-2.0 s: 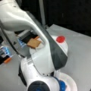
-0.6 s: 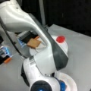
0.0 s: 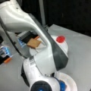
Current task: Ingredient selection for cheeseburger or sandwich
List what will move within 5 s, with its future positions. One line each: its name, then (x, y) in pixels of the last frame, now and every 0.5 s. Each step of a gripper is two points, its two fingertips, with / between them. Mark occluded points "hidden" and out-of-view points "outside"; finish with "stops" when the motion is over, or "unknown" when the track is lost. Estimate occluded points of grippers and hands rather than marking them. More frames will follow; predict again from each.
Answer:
robot gripper: (53, 84)/(53, 85) (55, 81)/(51, 88) (55, 80)/(51, 88) (56, 74)/(51, 83) (56, 65)/(50, 74) (54, 53)/(48, 62) (52, 44)/(45, 52) (52, 41)/(43, 48) (52, 39)/(43, 46) (53, 39)/(44, 45) (53, 40)/(44, 46)

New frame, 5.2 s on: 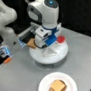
brown bread slice: (34, 43) (34, 43) (34, 43) (33, 43) (33, 44) (33, 44) (33, 45) (32, 46) (32, 47) (32, 48) (32, 50)
red tomato slice: (61, 39) (61, 39) (61, 39) (60, 39) (59, 39) (59, 39) (59, 38) (58, 38) (57, 37) (56, 37) hidden
robot gripper: (53, 40)/(44, 46) (52, 41)/(43, 47) (51, 41)/(43, 48) (51, 42)/(42, 48) (51, 43)/(42, 49) (51, 43)/(42, 49) (50, 42)/(43, 50) (49, 42)/(44, 51) (48, 42)/(46, 52) (48, 42)/(47, 52) (48, 42)/(48, 52)

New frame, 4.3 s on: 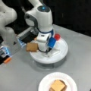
brown bread slice: (32, 47) (32, 49) (33, 51) (33, 52) (34, 54) (36, 55) (38, 56) (39, 57) (39, 57) (39, 57) (41, 58)
red tomato slice: (56, 37) hidden hidden hidden hidden (43, 37) (42, 38) (41, 38) (41, 38) (40, 38) (40, 39)
green lettuce leaf: hidden hidden hidden (36, 42) (34, 43) (33, 45) (32, 47) (32, 47) (32, 47) (32, 48) (32, 49)
robot gripper: (48, 42)/(46, 52) (48, 42)/(47, 52) (47, 42)/(48, 52) (47, 42)/(49, 52) (46, 42)/(50, 51) (46, 42)/(51, 51) (46, 43)/(52, 50) (46, 43)/(53, 50) (46, 43)/(52, 50) (47, 40)/(53, 48) (49, 37)/(54, 45)

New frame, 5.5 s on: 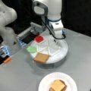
robot gripper: (51, 34)/(55, 42) (50, 31)/(54, 39) (50, 30)/(52, 38) (49, 30)/(48, 37) (47, 30)/(43, 38) (45, 32)/(39, 39) (43, 34)/(37, 41) (41, 34)/(35, 43) (39, 35)/(33, 45) (37, 39)/(32, 50) (35, 46)/(30, 56)

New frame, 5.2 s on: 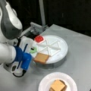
brown bread slice: (42, 58) (42, 58) (42, 58) (42, 58) (42, 58) (42, 58) (42, 58) (42, 58) (42, 58) (41, 59) (44, 59)
robot gripper: (34, 49)/(30, 60) (35, 54)/(32, 64) (36, 56)/(34, 66) (37, 56)/(35, 66) (38, 54)/(36, 65) (39, 53)/(37, 64) (40, 53)/(37, 63) (39, 55)/(37, 63) (39, 58)/(38, 60) (38, 58)/(38, 60) (40, 58)/(40, 60)

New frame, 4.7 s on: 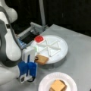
brown bread slice: (41, 59) (46, 59) (50, 58) (56, 59) (62, 66) (62, 70) (62, 74) (62, 78) (61, 81) (59, 82) (59, 83)
robot gripper: (38, 58)/(37, 60) (42, 58)/(42, 59) (46, 57)/(46, 59) (51, 58)/(51, 60) (58, 64)/(58, 66) (58, 68)/(58, 70) (58, 72)/(58, 74) (58, 76)/(57, 78) (56, 79)/(56, 81) (55, 80)/(55, 82) (54, 81)/(54, 83)

